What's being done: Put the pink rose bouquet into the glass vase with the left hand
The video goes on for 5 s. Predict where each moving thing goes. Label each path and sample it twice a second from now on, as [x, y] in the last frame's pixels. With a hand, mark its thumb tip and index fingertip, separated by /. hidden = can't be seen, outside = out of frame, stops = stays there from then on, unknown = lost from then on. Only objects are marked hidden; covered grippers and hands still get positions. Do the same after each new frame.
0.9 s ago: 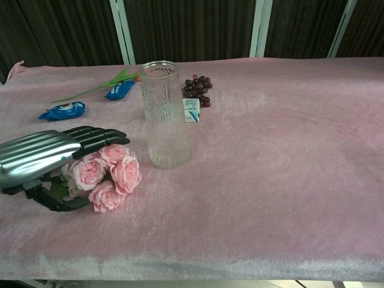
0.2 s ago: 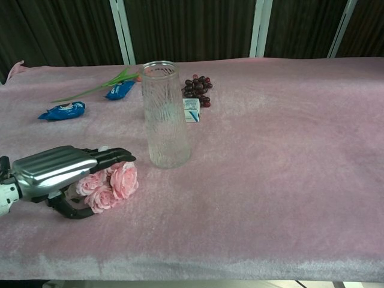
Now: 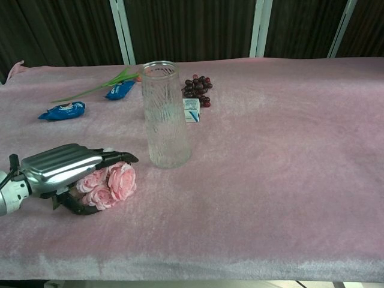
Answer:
pink rose bouquet: [92, 179] [73, 169] [48, 71] hidden hidden hidden hidden [146, 1] [162, 25] [167, 36] [170, 43]
left robot hand: [100, 208]/[137, 160] [101, 186]/[115, 154] [84, 57]/[87, 36] outside outside outside outside outside outside outside outside

